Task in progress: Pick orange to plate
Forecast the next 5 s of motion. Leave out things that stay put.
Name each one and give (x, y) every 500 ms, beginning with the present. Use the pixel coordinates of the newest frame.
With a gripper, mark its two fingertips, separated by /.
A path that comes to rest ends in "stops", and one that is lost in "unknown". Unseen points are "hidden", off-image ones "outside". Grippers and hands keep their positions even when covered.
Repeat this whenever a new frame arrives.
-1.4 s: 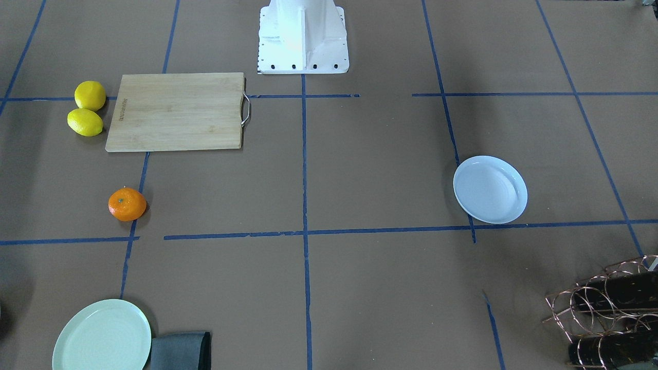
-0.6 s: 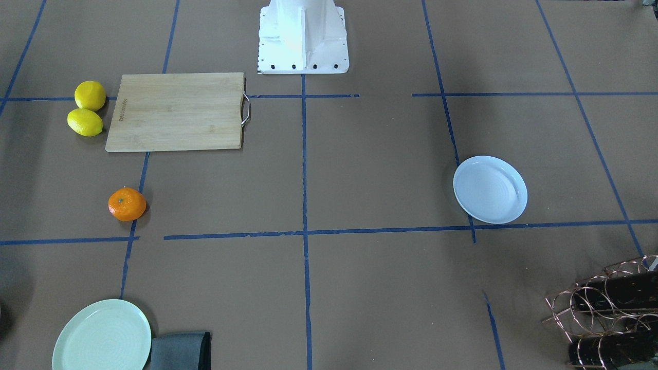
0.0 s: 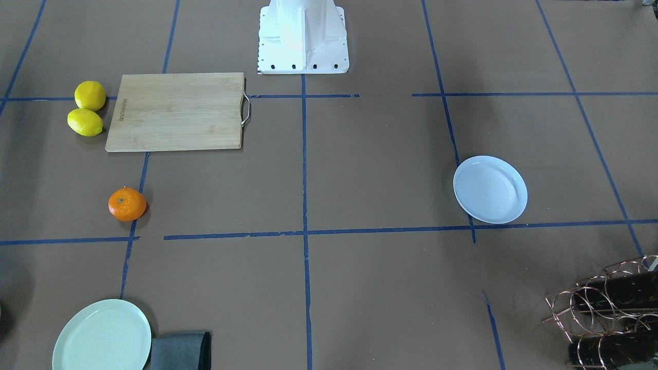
pale blue plate: (490, 189) (490, 189) (490, 189) (490, 189) (488, 189) (485, 189) (467, 187) (407, 194) (331, 205) (322, 202) (314, 199)
robot's left gripper: outside outside (609, 162)/(572, 144) (544, 173)/(527, 169) (534, 193)/(520, 192) (523, 197)/(517, 197) (508, 193)/(507, 193) (450, 205)/(449, 205) (371, 211)/(370, 211) (346, 205)/(345, 205) (347, 206)/(337, 203)

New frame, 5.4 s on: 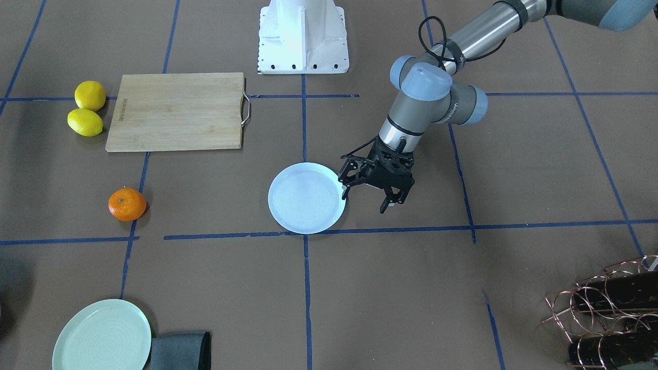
orange: (126, 205) (126, 205) (126, 205) (126, 205) (126, 205) (126, 205) (126, 205) (126, 205) (145, 203) (209, 199) (273, 194)
robot's left gripper: (380, 211)/(347, 198) (511, 200)/(468, 183) (657, 170)/(617, 160) outside/(657, 137) outside stops
robot's right gripper: outside outside (47, 178)/(3, 197) (68, 177)/(25, 196) (106, 189)/(64, 203) (147, 201)/(107, 212) (147, 204)/(107, 215) (146, 208)/(106, 218) (152, 211)/(121, 219) (215, 211)/(183, 216) (304, 200)/(274, 201)

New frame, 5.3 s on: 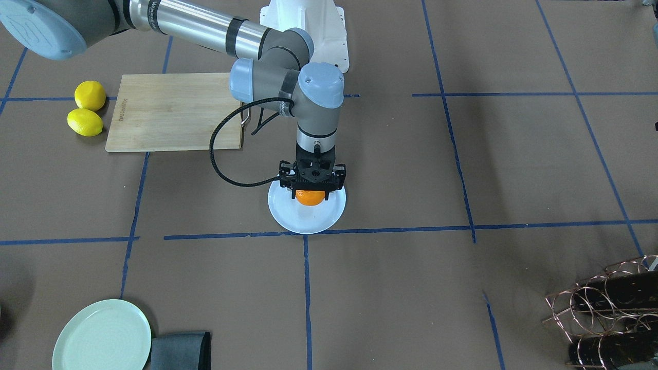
robot's left gripper: outside outside outside outside/(657, 128) outside outside outside stops
robot's right gripper: (324, 199)/(295, 198) (320, 203)/(292, 201) (325, 202)/(289, 199) (305, 207)/(264, 207) (159, 193)/(104, 204) (9, 182)/outside outside outside outside stops

